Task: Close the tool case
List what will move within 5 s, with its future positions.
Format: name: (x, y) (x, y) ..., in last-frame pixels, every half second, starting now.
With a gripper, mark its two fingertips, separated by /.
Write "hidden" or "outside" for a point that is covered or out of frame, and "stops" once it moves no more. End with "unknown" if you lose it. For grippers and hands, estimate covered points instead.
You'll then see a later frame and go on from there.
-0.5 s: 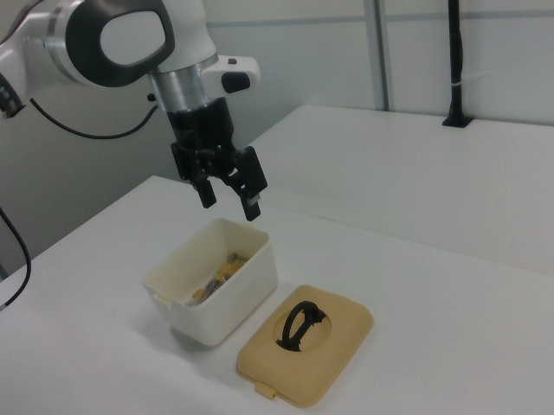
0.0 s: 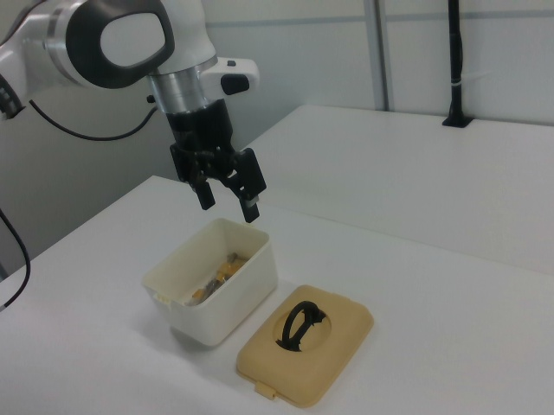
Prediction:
tan lid with black handle: (306, 345) (306, 345) (306, 345) (306, 345) (306, 345) (306, 345) (306, 345) (303, 343) (297, 328) (288, 294) (270, 270)
gripper: (252, 219)/(212, 208) (289, 238)/(250, 227) (311, 263)/(272, 253) (311, 282)/(273, 274) (311, 301)/(274, 295) (319, 313)/(282, 307) (314, 322)/(279, 317) (300, 322)/(283, 319) (296, 313)/(292, 312) (292, 274)/(288, 272) (264, 242)/(260, 241)

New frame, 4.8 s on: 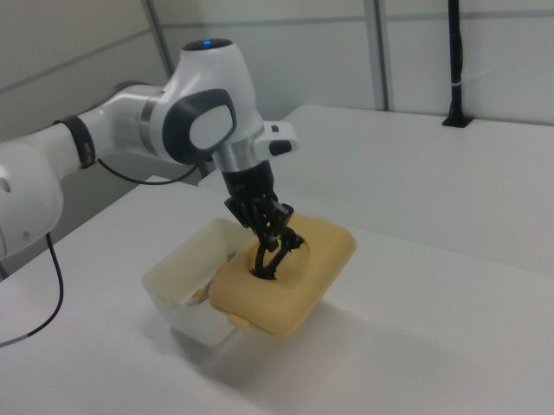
tan lid with black handle: (283, 274) (253, 265) (224, 256) (194, 246) (200, 254) (206, 262) stops
gripper: (274, 249)/(270, 248) (242, 235)/(238, 234) (203, 227)/(199, 226) (183, 223)/(179, 222) (185, 232)/(181, 230) (197, 244)/(194, 243) (197, 235)/(194, 234) (202, 232)/(188, 227) (207, 230)/(179, 220) (199, 225)/(168, 217) (215, 224)/(178, 217)

